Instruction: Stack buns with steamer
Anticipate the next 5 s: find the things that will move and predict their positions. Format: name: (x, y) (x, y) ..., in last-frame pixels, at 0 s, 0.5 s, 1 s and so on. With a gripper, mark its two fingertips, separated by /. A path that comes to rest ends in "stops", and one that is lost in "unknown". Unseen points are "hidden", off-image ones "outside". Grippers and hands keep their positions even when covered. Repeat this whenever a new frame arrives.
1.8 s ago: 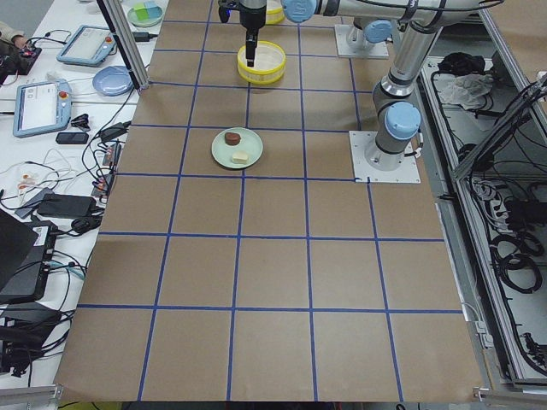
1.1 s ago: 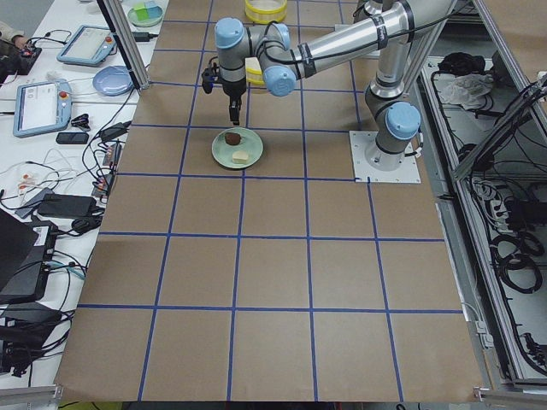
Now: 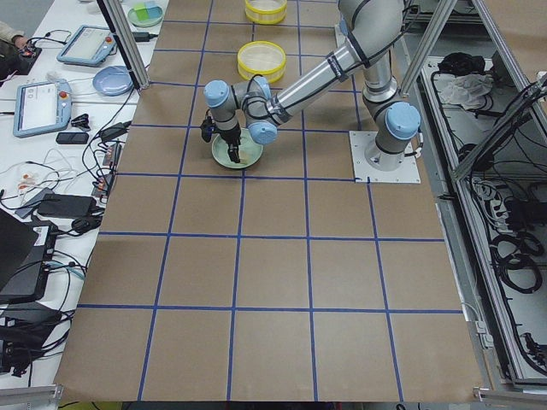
pale yellow bun: (240, 157) (240, 157) (240, 156) (236, 126) (245, 86) (257, 53) (263, 54) (266, 57) (267, 61) (268, 65) hidden
robot's left gripper: (238, 162)/(238, 145) (240, 164)/(240, 153) (238, 159)/(239, 157) (234, 132)/(234, 131) (245, 84)/(245, 83) (256, 52)/(256, 51) (265, 53)/(264, 52) (266, 57)/(265, 53) (266, 58)/(264, 49) (266, 58)/(264, 48) (258, 60)/(256, 49)

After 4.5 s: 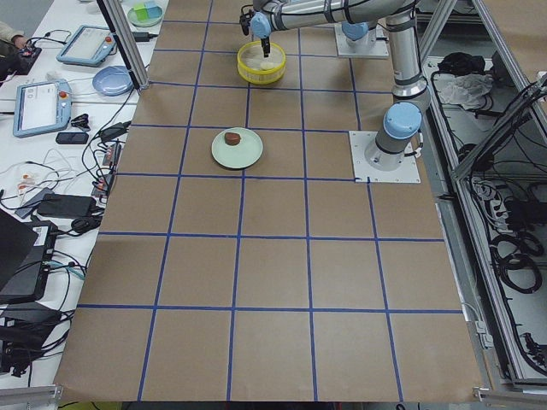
brown bun: (232, 138) (232, 138) (232, 138) (232, 138) (232, 138) (232, 138) (232, 138) (232, 132) (232, 122) (231, 113) (237, 97)
yellow steamer tier: hidden hidden hidden (262, 28) (262, 36) (262, 45) stops
robot's left gripper: (266, 58)/(264, 48) (260, 59)/(258, 48) (241, 80)/(241, 67) (236, 115)/(237, 100) (231, 132)/(233, 117) (227, 146)/(229, 131) (229, 147)/(230, 132) (233, 147)/(234, 133) (232, 142)/(233, 137) (230, 126)/(230, 124) (236, 83)/(236, 81)
robot's right gripper: outside outside outside (265, 14)/(265, 13) (265, 28)/(266, 27) (265, 32)/(265, 31) (265, 34)/(265, 33) (265, 35)/(265, 34) (260, 32)/(261, 25) (259, 13)/(262, 1) outside

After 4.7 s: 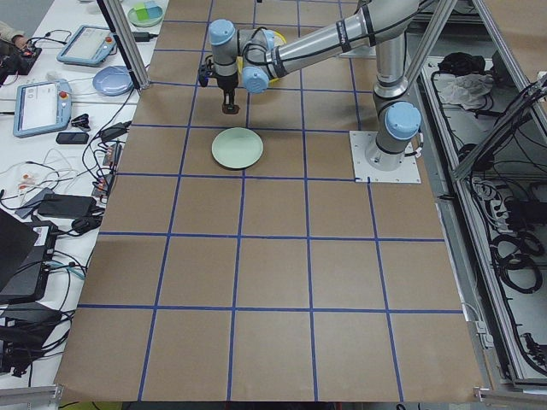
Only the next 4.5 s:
brown bun: (231, 108) (241, 88) (252, 67) (263, 46) (265, 51) stops
robot's left gripper: (232, 109)/(232, 107) (242, 66)/(242, 64) (254, 47)/(254, 45) (264, 47)/(264, 46) (265, 50)/(262, 38) (262, 50)/(258, 34) (243, 62)/(241, 46) (240, 65)/(239, 48) (257, 44)/(257, 27) (246, 48)/(246, 31)
robot's right gripper: (261, 0)/outside outside stops

